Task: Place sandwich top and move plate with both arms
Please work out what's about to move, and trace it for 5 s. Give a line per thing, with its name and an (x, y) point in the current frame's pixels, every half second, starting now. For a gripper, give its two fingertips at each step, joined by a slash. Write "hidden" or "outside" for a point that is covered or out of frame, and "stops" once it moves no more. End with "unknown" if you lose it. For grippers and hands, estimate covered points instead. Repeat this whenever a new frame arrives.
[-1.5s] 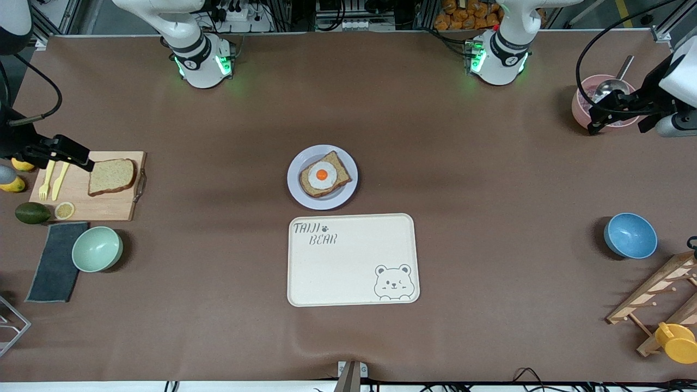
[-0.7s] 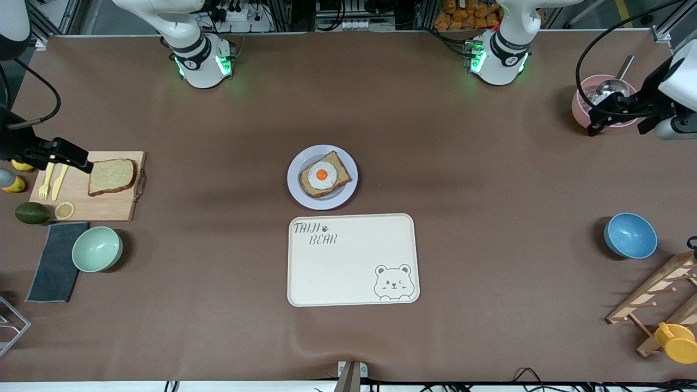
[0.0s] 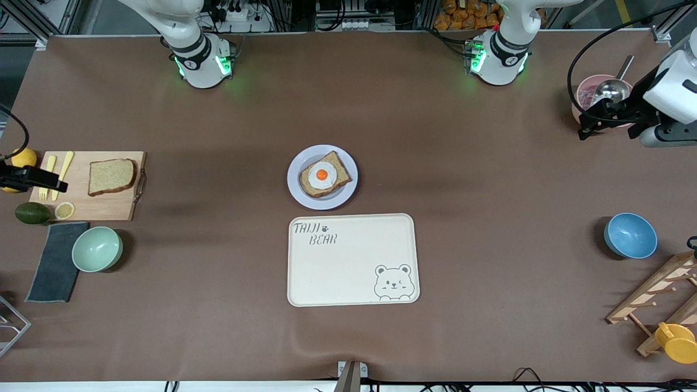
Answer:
robot's right gripper: (28, 188)/(64, 188) (38, 199)/(67, 197) (50, 198)/(75, 195) (67, 200)/(87, 196) (74, 200)/(91, 194) (79, 197)/(93, 191) (83, 191)/(95, 186) (85, 188)/(95, 183) (89, 185)/(95, 183) (90, 182)/(90, 182) (94, 182)/(94, 181)

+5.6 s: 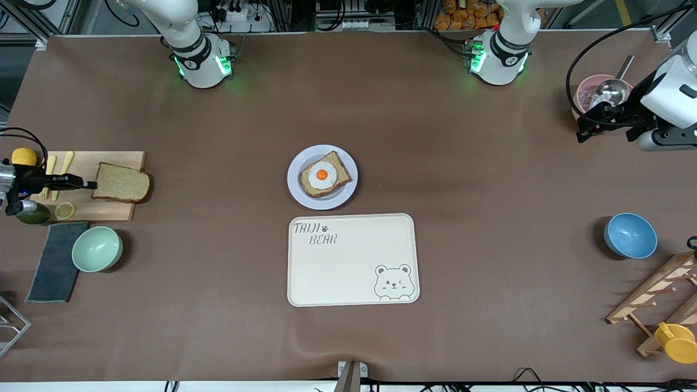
top bread slice: (121, 183) (134, 185) (162, 193) (209, 195) (257, 189) (291, 182) (311, 178) (319, 175) stops
robot's right gripper: (96, 186)/(96, 185) (106, 188)/(106, 188) (134, 199)/(135, 199) (185, 199)/(185, 199) (237, 193)/(237, 193) (270, 186)/(271, 186) (289, 182)/(289, 182) (301, 177)/(301, 176) (300, 178)/(302, 176) (298, 179)/(305, 175) (278, 192)/(284, 187)

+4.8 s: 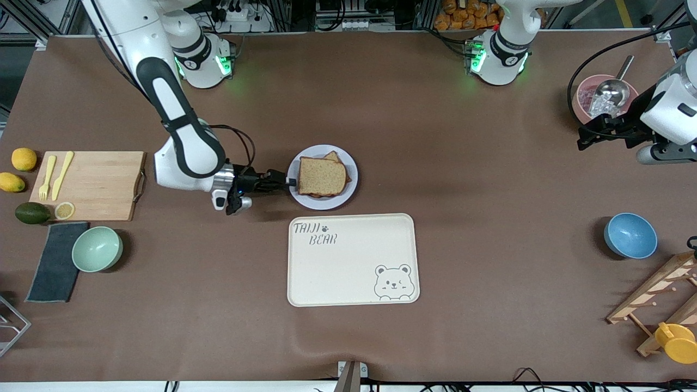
robot's left gripper: (581, 146)/(625, 144) (573, 147)/(614, 146) (544, 170)/(579, 169) (515, 185)/(545, 185) (491, 192)/(515, 197) (468, 190)/(486, 198) (419, 186)/(435, 192) (387, 183)/(399, 191) (370, 180)/(380, 187) (362, 178)/(369, 182) (357, 178)/(363, 181)
robot's right gripper: (291, 185)/(297, 181) (263, 199)/(270, 195) (216, 217)/(230, 211) (132, 232)/(160, 220) (57, 197)/(97, 185) (4, 158)/(52, 148) (10, 149)/(58, 139) (10, 151)/(61, 142) stops

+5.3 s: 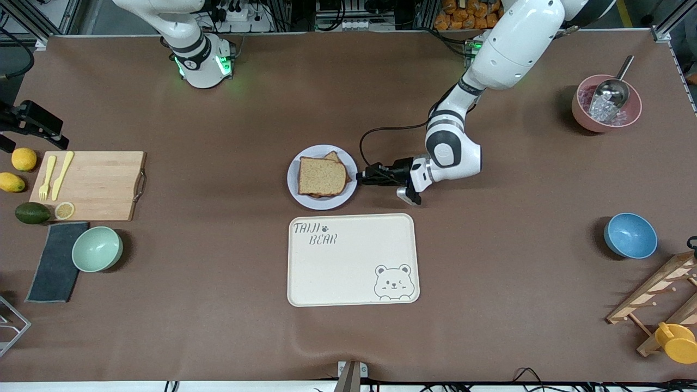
top bread slice: (322, 175) (322, 175) (322, 176) (320, 176) (316, 177) (312, 182) (308, 190) (307, 205) (315, 228) (326, 244) (337, 257)
white round plate: (322, 176) (322, 176) (322, 176) (321, 176) (318, 178) (315, 183) (312, 191) (310, 205) (317, 226) (327, 242) (338, 254)
bottom bread slice with fried egg: (325, 174) (325, 174) (324, 174) (323, 174) (320, 176) (317, 181) (313, 188) (311, 203) (318, 224) (328, 239) (340, 251)
robot's left gripper: (356, 177)/(362, 180) (354, 177)/(358, 180) (352, 178)/(356, 180) (350, 177)/(352, 178) (349, 178)/(350, 179) (344, 180)/(344, 180) (342, 187)/(343, 188) (339, 199)/(339, 199) (353, 219)/(353, 220) (361, 232)/(361, 233) (374, 242)/(375, 243)

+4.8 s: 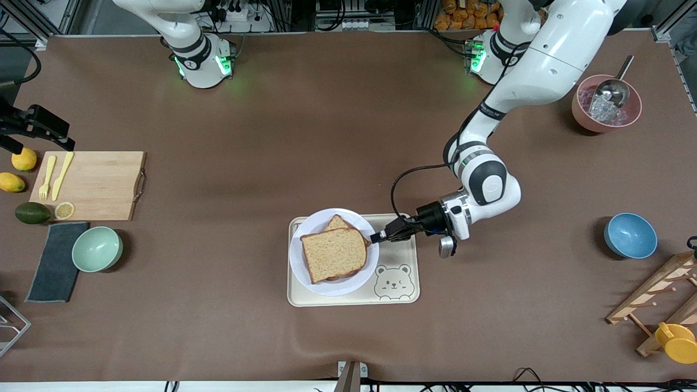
top bread slice: (333, 255) (346, 262) (347, 261) (350, 258) (354, 256) stops
white round plate: (333, 252) (347, 258) (349, 256) (351, 254) stops
bottom bread slice with fried egg: (335, 249) (348, 255) (350, 254) (353, 251) stops
robot's left gripper: (372, 240)/(372, 241) (381, 247)/(382, 247) (382, 246)/(382, 246) (384, 244)/(384, 244) (384, 245)/(386, 245) (389, 244)/(395, 248) (404, 246)/(413, 248) (441, 253)/(457, 254) (479, 242)/(504, 247) (511, 231)/(546, 237) (543, 202)/(584, 208)
robot's right gripper: (23, 150)/(71, 147) (25, 151)/(72, 148) (25, 151)/(73, 148) (25, 151)/(73, 148) (26, 152)/(73, 149) (27, 153)/(74, 150) (22, 154)/(69, 151) (13, 161)/(61, 159) (8, 161)/(57, 159) (3, 160)/(53, 158) (2, 159)/(52, 157)

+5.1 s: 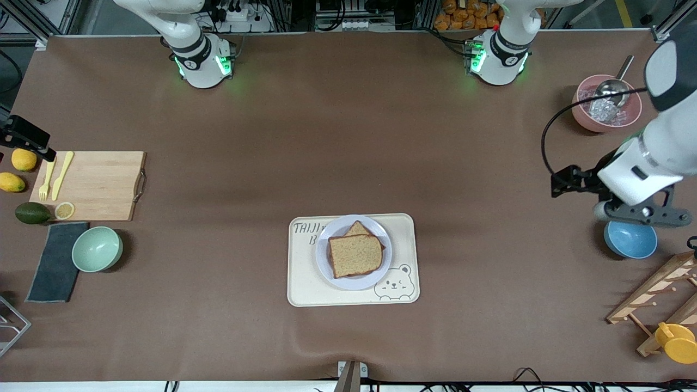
robot's left gripper: (554, 194)/(597, 200) (579, 176)/(626, 180) (606, 160)/(656, 161) (606, 145)/(655, 145) (604, 136)/(652, 136) (606, 133)/(653, 132) (606, 134)/(653, 133) (612, 135)/(660, 134) (618, 135)/(669, 132) (623, 131)/(670, 126) (612, 132)/(660, 127)

